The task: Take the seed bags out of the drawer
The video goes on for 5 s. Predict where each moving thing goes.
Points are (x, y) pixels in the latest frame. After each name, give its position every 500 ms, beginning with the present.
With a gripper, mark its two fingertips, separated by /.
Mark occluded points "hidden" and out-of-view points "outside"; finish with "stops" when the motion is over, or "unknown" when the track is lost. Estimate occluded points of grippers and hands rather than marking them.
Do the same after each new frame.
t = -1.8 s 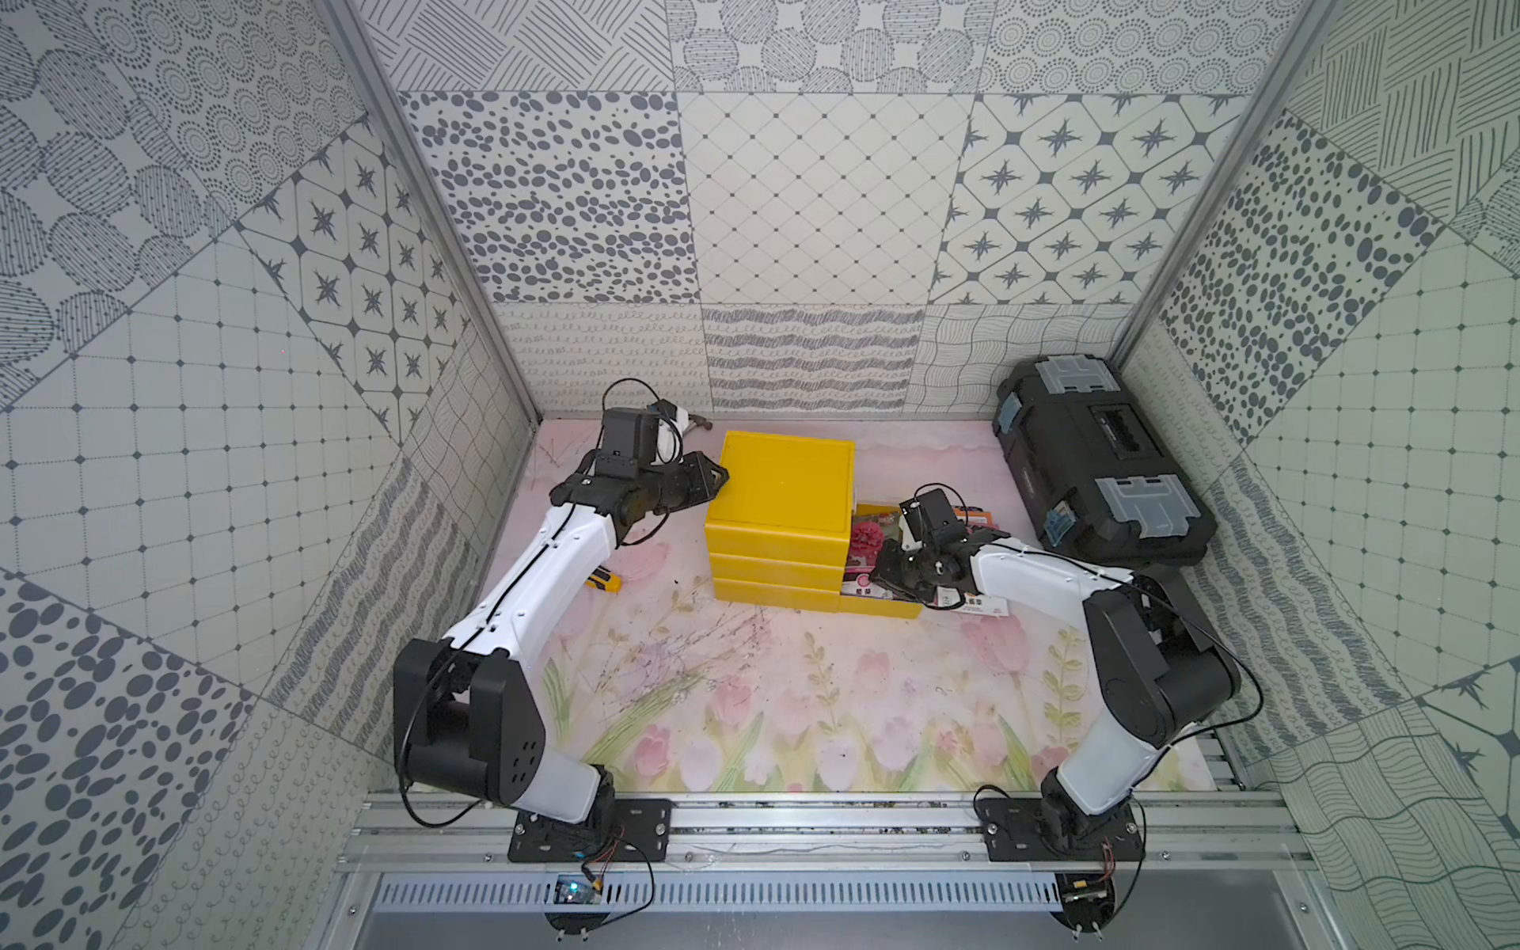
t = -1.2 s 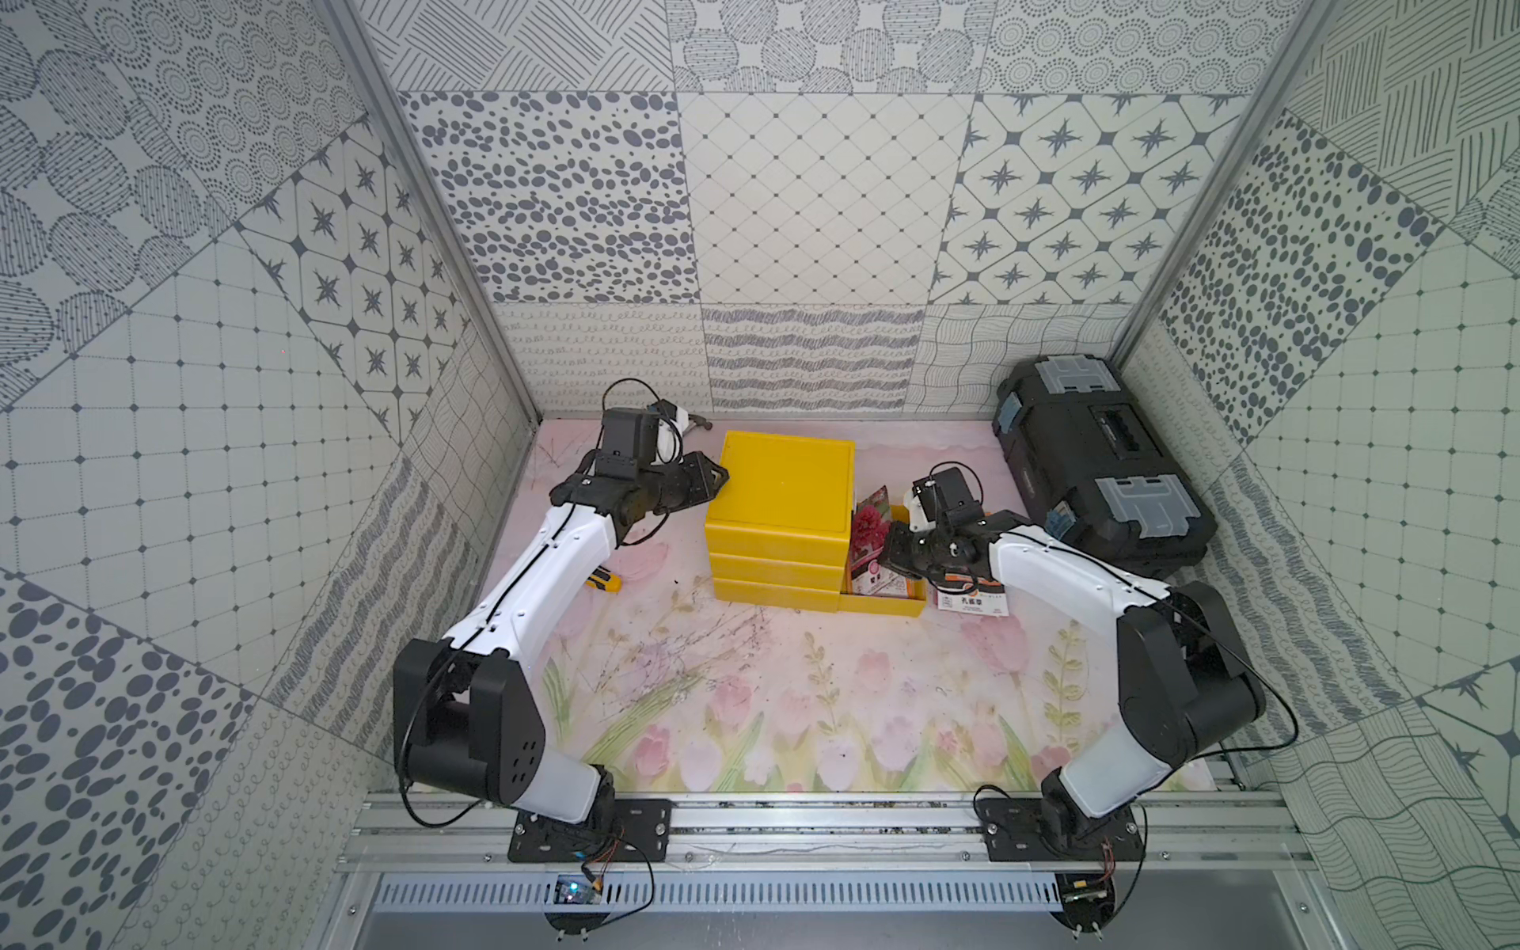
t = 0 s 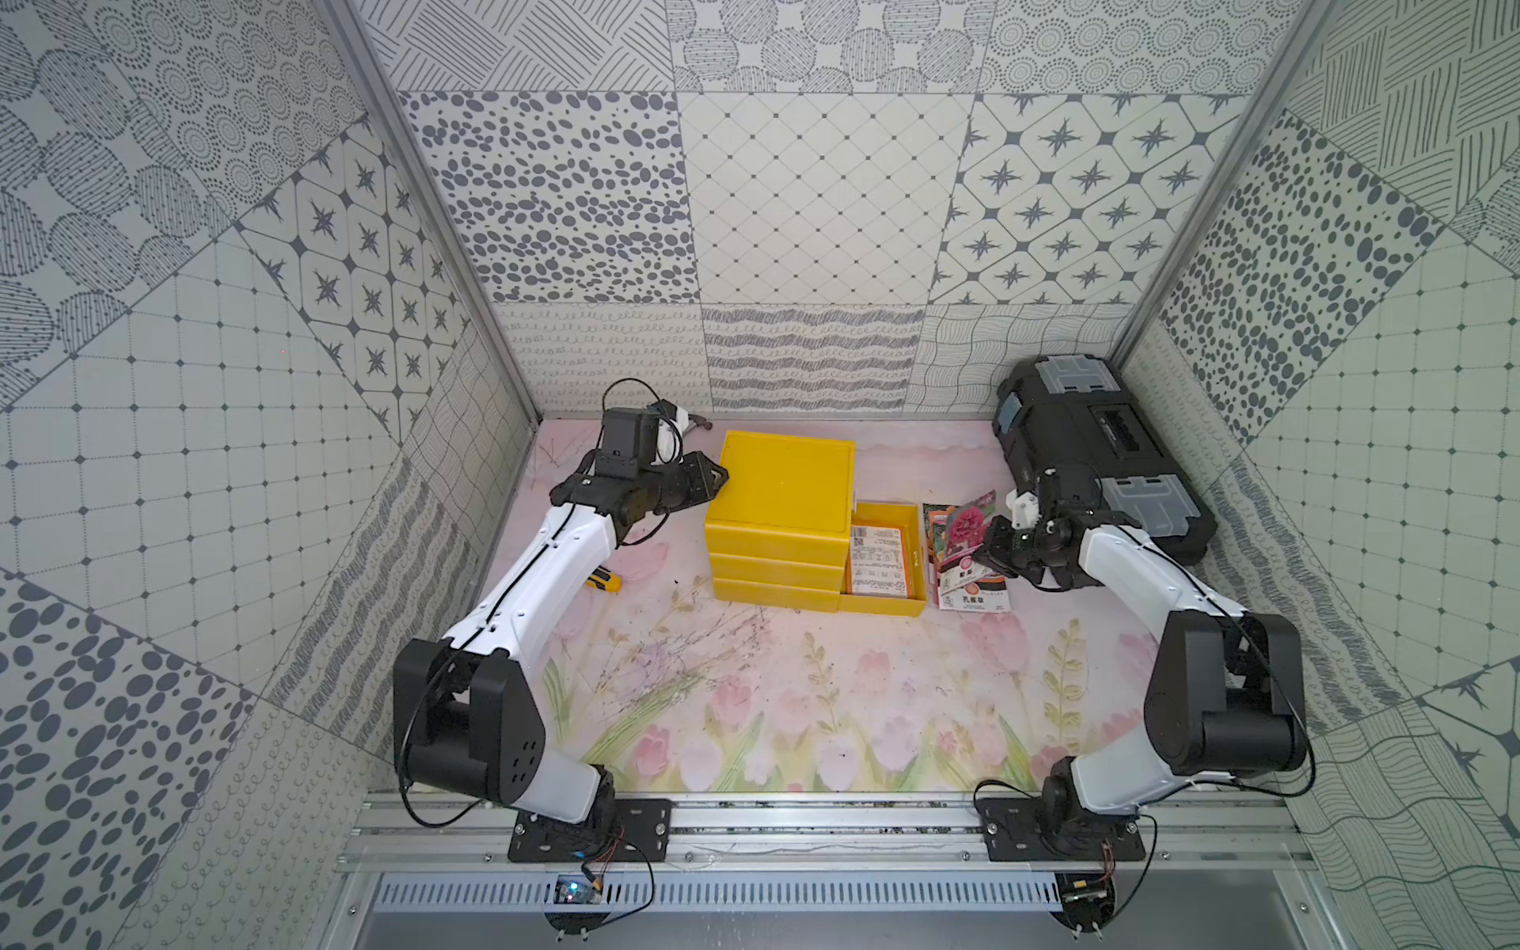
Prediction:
pink flower seed bag: (969, 537) (971, 560) stops
right gripper: (974, 551)/(979, 558) (986, 575)/(990, 582) (964, 559)/(970, 578) (899, 545)/(901, 561) (874, 549)/(876, 563) (872, 549)/(874, 563) (870, 549)/(872, 563) (886, 539)/(889, 555) (877, 539)/(880, 555) (865, 549)/(867, 565) (851, 547)/(855, 562)

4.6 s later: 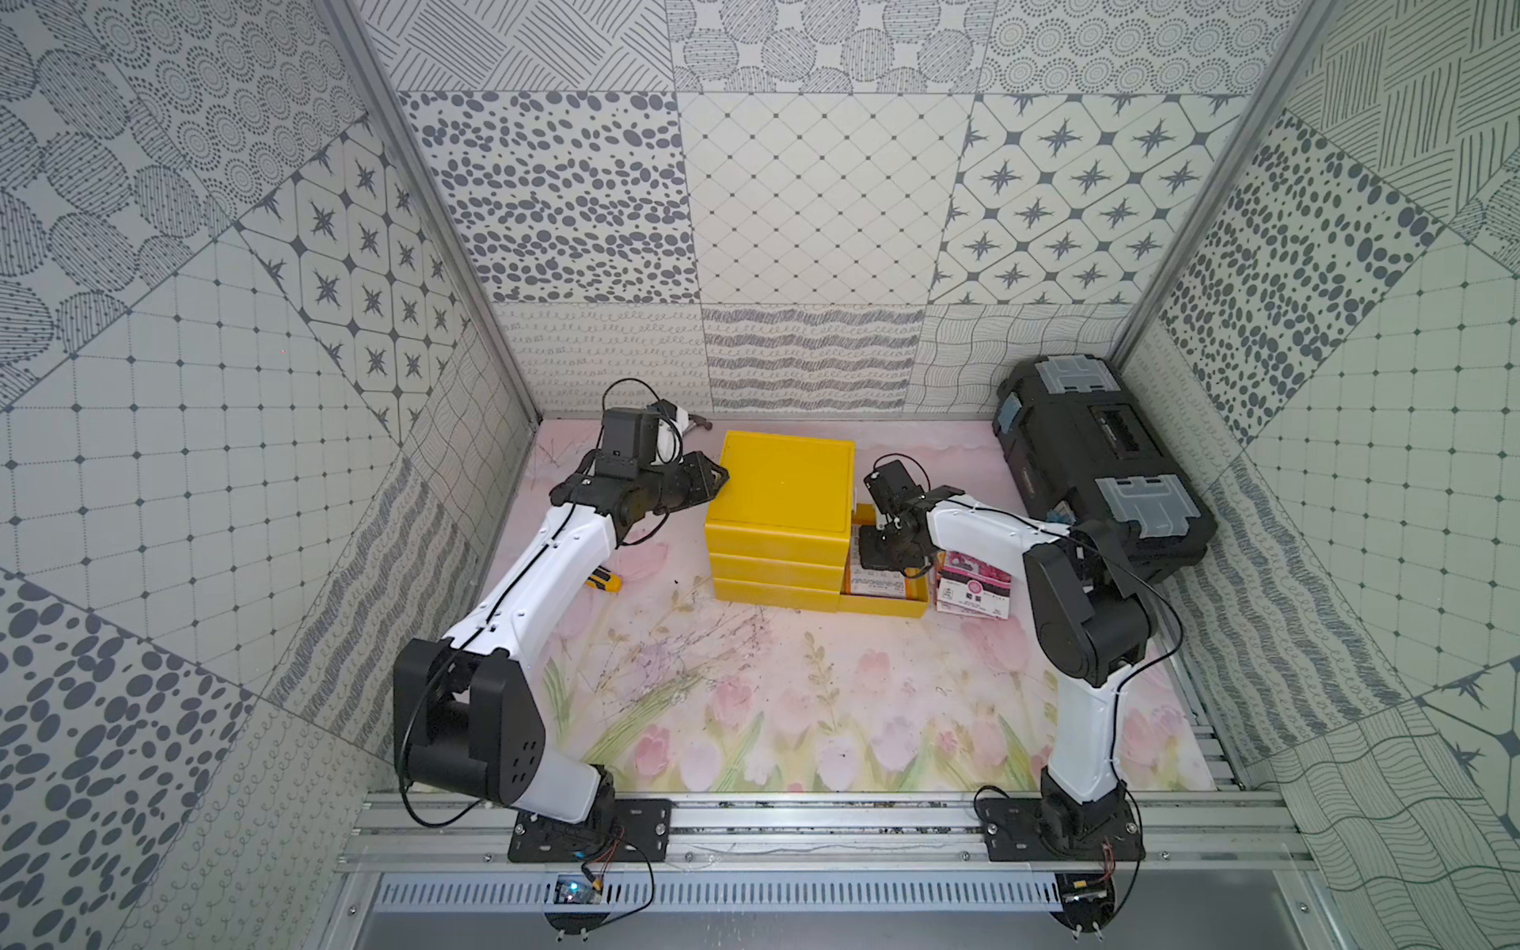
orange and white seed bag: (879, 563) (862, 560) (862, 560) (862, 560) (862, 560) (859, 560) (853, 560) (864, 557) (893, 549) (959, 549) (974, 570)
right gripper: (862, 551)/(864, 568) (848, 546)/(853, 560) (857, 544)/(862, 558) (859, 543)/(863, 558) (861, 542)/(864, 558) (862, 541)/(864, 557) (862, 540)/(864, 554) (880, 533)/(883, 544) (914, 520)/(917, 530) (992, 525)/(997, 532) (1005, 541)/(1009, 549)

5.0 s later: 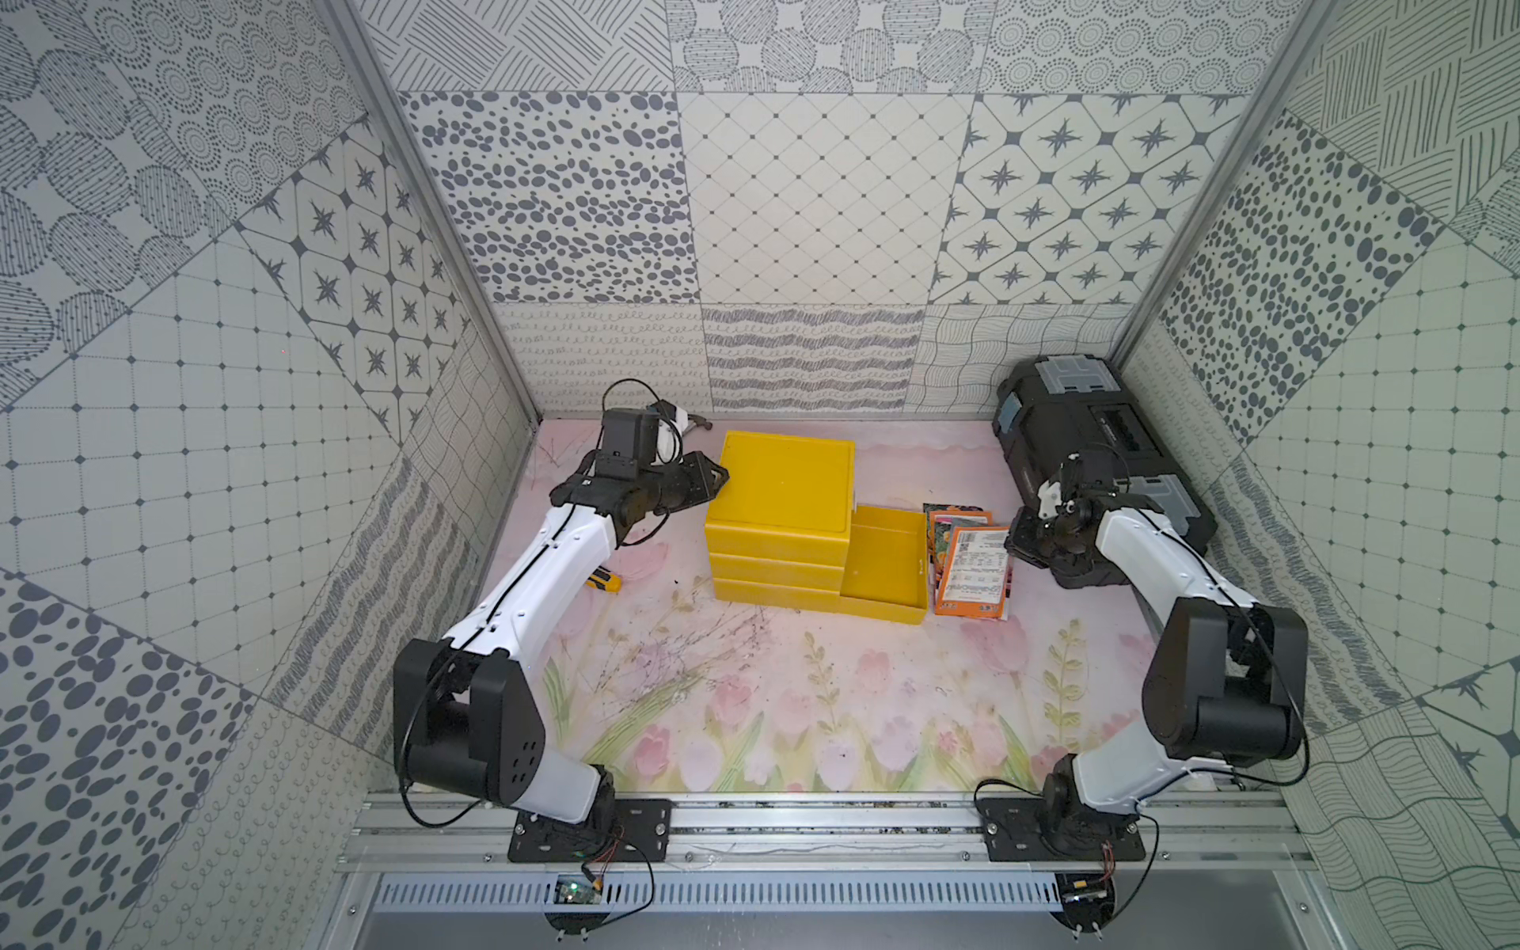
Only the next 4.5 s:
yellow drawer: (869, 563) (869, 563) (865, 563) (825, 559) (796, 555) (774, 553) stops
left gripper: (727, 473)/(722, 484) (727, 473)/(722, 484) (727, 473)/(722, 484) (727, 473)/(722, 484) (720, 477)/(715, 489) (707, 482)/(705, 493) (664, 478)/(681, 482) (657, 542)/(673, 546) (658, 569)/(672, 572) (656, 561)/(670, 561)
right gripper: (1005, 541)/(1009, 549) (986, 539)/(988, 551) (932, 547)/(934, 557) (883, 545)/(887, 552) (857, 541)/(861, 550) (848, 531)/(850, 544) (900, 468)/(903, 506) (937, 507)/(939, 542) (964, 543)/(962, 576) (973, 545)/(968, 578)

